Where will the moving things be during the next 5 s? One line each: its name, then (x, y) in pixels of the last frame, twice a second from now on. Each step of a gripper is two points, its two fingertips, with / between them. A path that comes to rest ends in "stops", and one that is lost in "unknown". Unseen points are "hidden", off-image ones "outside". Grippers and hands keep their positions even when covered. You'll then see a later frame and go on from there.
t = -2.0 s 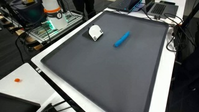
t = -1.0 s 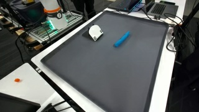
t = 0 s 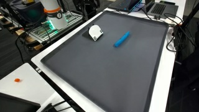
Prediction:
white dough scraper: (96, 32) (96, 32) (96, 32) (96, 32) (96, 32) (96, 32) (96, 32) (97, 32) (98, 30) (100, 19) (107, 12)
gripper: (83, 13)/(95, 14) (89, 19)/(99, 21) (91, 24)/(102, 25) (90, 27)/(101, 29) (91, 28)/(101, 30) (91, 29)/(101, 31) (94, 31)/(98, 32) (98, 32)/(98, 32) (98, 30)/(99, 30) (100, 18)/(100, 18) (106, 10)/(106, 10)

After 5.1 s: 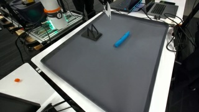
white dough scraper: (108, 11) (114, 9) (116, 9) (116, 9) (123, 10) (127, 15) (130, 22) (131, 25) (131, 28) (131, 30) (131, 31)
gripper: (106, 10)/(107, 10) (113, 9)/(113, 9) (115, 10)/(115, 9) (115, 10)/(115, 9) (121, 10)/(121, 9) (128, 18)/(128, 18) (130, 23)/(130, 23) (130, 26)/(130, 26) (131, 29)/(131, 29) (131, 30)/(131, 30) (130, 31)/(130, 31)

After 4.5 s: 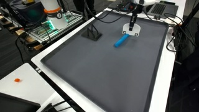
white dough scraper: (131, 30) (130, 31) (130, 31) (129, 30) (129, 29) (131, 26) (132, 26) (129, 29) (127, 31) (126, 32) (126, 32)
gripper: (131, 30)/(131, 30) (130, 31)/(130, 31) (129, 32)/(129, 31) (128, 31)/(128, 31) (128, 29)/(128, 29) (130, 26)/(131, 26) (131, 26)/(131, 26) (128, 29)/(128, 29) (126, 31)/(126, 31) (125, 32)/(126, 32) (125, 33)/(125, 33)

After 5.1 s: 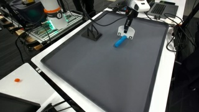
white dough scraper: (126, 32) (126, 32) (126, 32) (126, 31) (126, 30) (129, 27) (128, 27) (126, 30) (125, 33) (124, 34) (124, 35)
gripper: (125, 33)/(125, 33) (125, 32)/(126, 32) (125, 32)/(126, 32) (125, 31)/(125, 31) (125, 30)/(125, 30) (128, 26)/(129, 26) (127, 28)/(128, 27) (125, 31)/(125, 30) (124, 34)/(124, 33) (124, 35)/(124, 34) (123, 35)/(123, 35)

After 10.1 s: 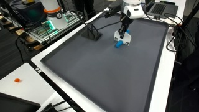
white dough scraper: (122, 38) (122, 33) (122, 28) (120, 23) (113, 22) (105, 23) (100, 26) (98, 29) (97, 30) stops
gripper: (121, 38)/(122, 38) (121, 38)/(121, 37) (122, 32)/(122, 32) (119, 23)/(119, 23) (112, 20)/(112, 20) (105, 22)/(105, 23) (101, 26)/(101, 26) (99, 28)/(99, 28) (98, 29)/(98, 29) stops

